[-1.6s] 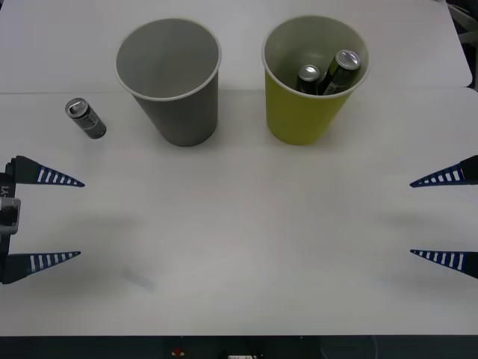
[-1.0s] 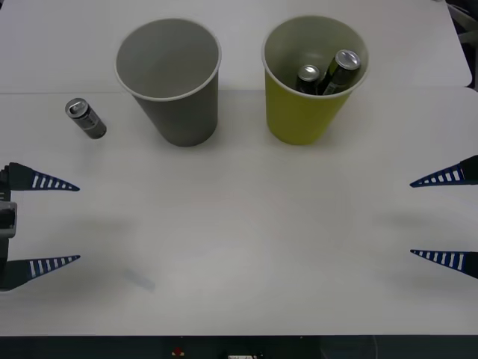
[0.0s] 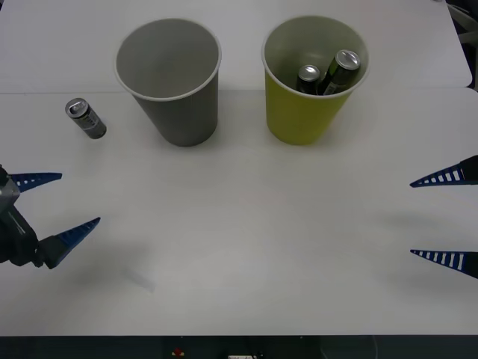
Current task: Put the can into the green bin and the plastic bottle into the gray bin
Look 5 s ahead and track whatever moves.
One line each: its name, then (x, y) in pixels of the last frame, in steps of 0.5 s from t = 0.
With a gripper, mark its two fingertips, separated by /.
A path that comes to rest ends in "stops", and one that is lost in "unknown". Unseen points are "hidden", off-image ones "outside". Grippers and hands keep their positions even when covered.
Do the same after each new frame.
robot's left gripper: (95, 220)/(60, 180) (82, 207)/(34, 185) (72, 202)/(20, 196) (69, 190)/(19, 190) (90, 171)/(44, 171) (108, 148)/(65, 149) (114, 131)/(73, 133) (115, 119)/(74, 122) (116, 113)/(76, 118) (104, 115)/(87, 116) (98, 111)/(95, 111)

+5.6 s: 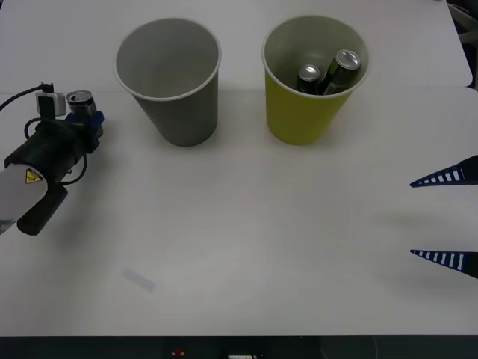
black drink can: (85, 116) (69, 131) (47, 153) (31, 167) (65, 135) (114, 90) (171, 51) (240, 25) (294, 16) (316, 27) (316, 50)
robot's left gripper: (92, 113)/(90, 113) (79, 130)/(77, 130) (60, 159)/(58, 157) (43, 173)/(41, 172) (85, 139)/(84, 137) (128, 97)/(126, 95) (181, 58)/(179, 57) (254, 26)/(251, 25) (300, 17)/(297, 16) (322, 25)/(319, 24) (326, 42)/(318, 37)

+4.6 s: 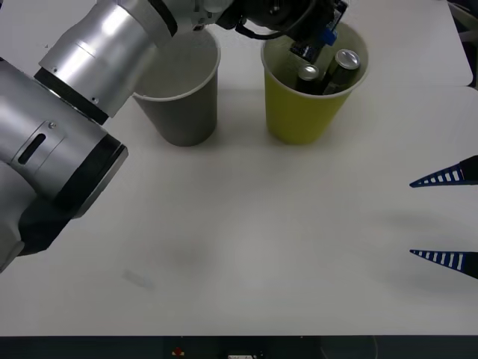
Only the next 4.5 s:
black drink can: (320, 31) (315, 55) (295, 78) (292, 82) stops
black drink can: (338, 76) (338, 76) (337, 72) (329, 68) stops
robot's left gripper: (322, 30)/(320, 29) (329, 45)/(314, 35) (340, 45)/(301, 17) (305, 18)/outside (255, 29)/outside (184, 74)/(159, 26) (121, 135)/(105, 75) (78, 199)/(73, 135) (65, 247)/(64, 180) (63, 263)/(62, 197)

